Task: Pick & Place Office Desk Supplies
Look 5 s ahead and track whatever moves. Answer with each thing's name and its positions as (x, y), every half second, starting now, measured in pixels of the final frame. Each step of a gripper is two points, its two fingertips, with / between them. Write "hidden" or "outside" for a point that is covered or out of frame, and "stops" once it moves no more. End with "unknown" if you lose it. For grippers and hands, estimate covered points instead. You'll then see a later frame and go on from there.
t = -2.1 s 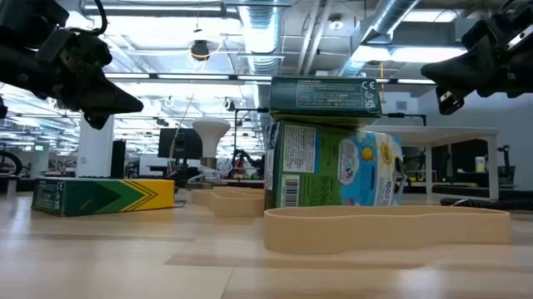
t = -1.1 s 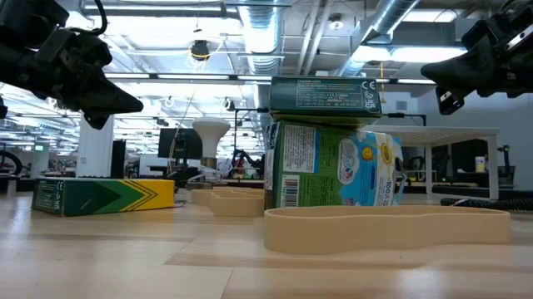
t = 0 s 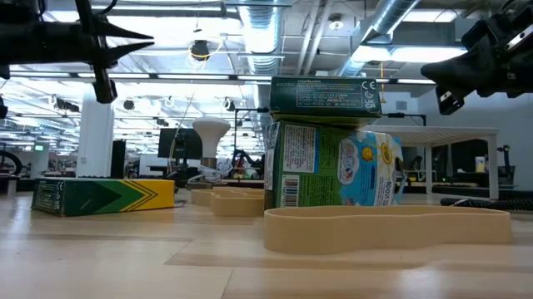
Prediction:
robot's left gripper: (155, 42)/(155, 40) outside (152, 12)/(151, 3) (159, 15)/(158, 6) (179, 42)/(178, 24) (172, 36)/outside (196, 105)/(209, 46) (238, 135)/(252, 77) (269, 157)/(287, 97) (285, 144)/(301, 82) (290, 146)/(308, 85)
robot's right gripper: (422, 72)/(421, 73) (415, 57)/(414, 58) (442, 7)/(441, 9) (446, 1)/(445, 3) outside/(435, 2) outside outside outside outside outside outside

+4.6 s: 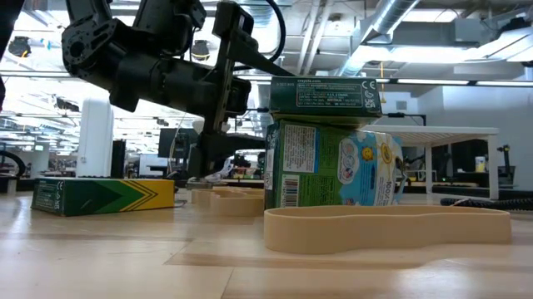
dark green Crayola box: (325, 100) (325, 100) (325, 100) (324, 102) (324, 92) (326, 71) hidden hidden hidden hidden hidden
robot's left gripper: (285, 144)/(300, 83) (288, 149)/(307, 89) (291, 148)/(309, 86) (299, 148)/(314, 96) (309, 118)/(313, 100) (309, 52)/(308, 33) outside outside outside outside outside

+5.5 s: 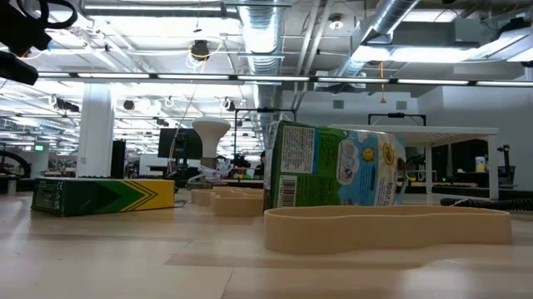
green and blue Crayola carton: (334, 174) (334, 174) (334, 174) (334, 174) (334, 174) (334, 174) (334, 174) (331, 173) (299, 121) (164, 52) hidden
robot's left gripper: outside outside outside (183, 7)/outside (273, 29)/outside (296, 110)/(318, 79) (296, 160)/(322, 148) (303, 170)/(321, 164) (304, 135)/(308, 128) (160, 55)/(154, 43) outside

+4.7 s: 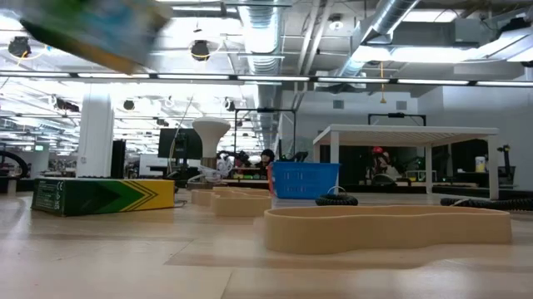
robot's left gripper: (87, 20)/(77, 1) outside outside outside outside outside outside outside (195, 26)/outside (164, 65)/outside (126, 121)/(166, 97)

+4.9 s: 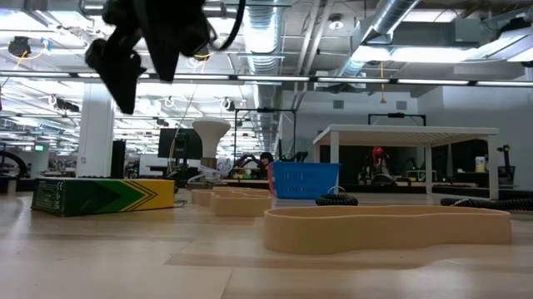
green and yellow crayon box: (103, 196) (103, 196) (105, 196) (111, 196) (126, 198) (137, 199) (137, 200) (133, 197) (123, 187) (78, 131) (23, 64)
robot's left gripper: (128, 115)/(167, 88) (104, 143)/(140, 132) (93, 171)/(134, 167) (91, 192)/(136, 195) (113, 206)/(162, 207) (142, 195)/(189, 183) (138, 198)/(181, 184) (130, 211)/(171, 204) (126, 200)/(158, 194) (124, 139)/(136, 126) (24, 56)/(6, 15)

